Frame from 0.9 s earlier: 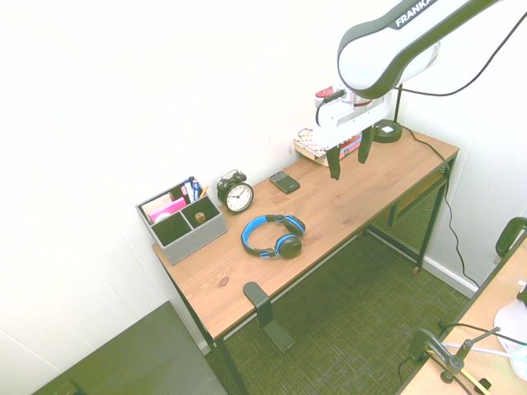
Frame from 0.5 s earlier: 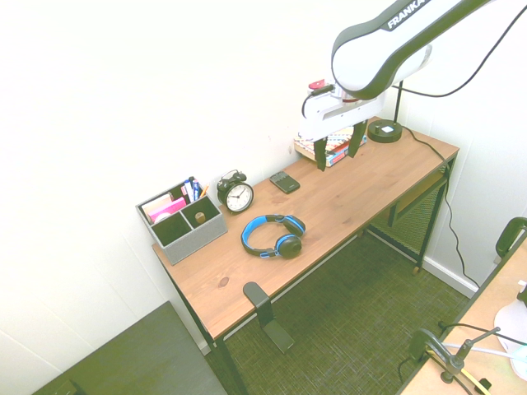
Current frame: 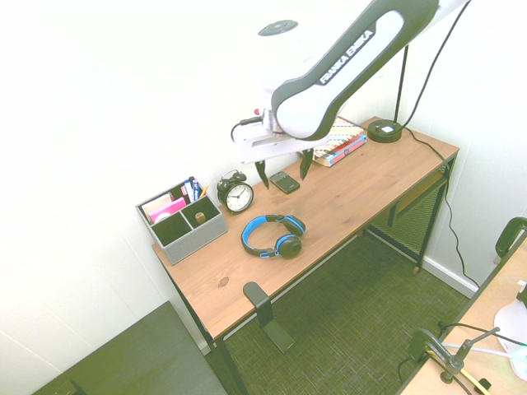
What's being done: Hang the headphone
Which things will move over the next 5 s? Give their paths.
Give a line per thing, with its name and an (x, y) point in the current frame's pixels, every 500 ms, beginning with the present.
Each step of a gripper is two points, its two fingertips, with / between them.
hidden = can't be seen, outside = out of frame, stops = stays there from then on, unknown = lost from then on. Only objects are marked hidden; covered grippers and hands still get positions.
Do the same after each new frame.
blue and black headphones: (273, 236) (273, 236) (273, 236) (273, 236) (275, 236) (277, 233) (278, 229) (296, 258) (319, 314) (311, 339) (302, 345)
robot gripper: (268, 188)/(302, 180) (241, 217)/(274, 209) (236, 233)/(267, 224) (241, 239)/(262, 233) (243, 242)/(253, 238) (244, 240)/(251, 237) (244, 237)/(249, 235) (259, 272)/(264, 269) (280, 332)/(285, 328) (276, 357)/(281, 353) (271, 362)/(279, 356)

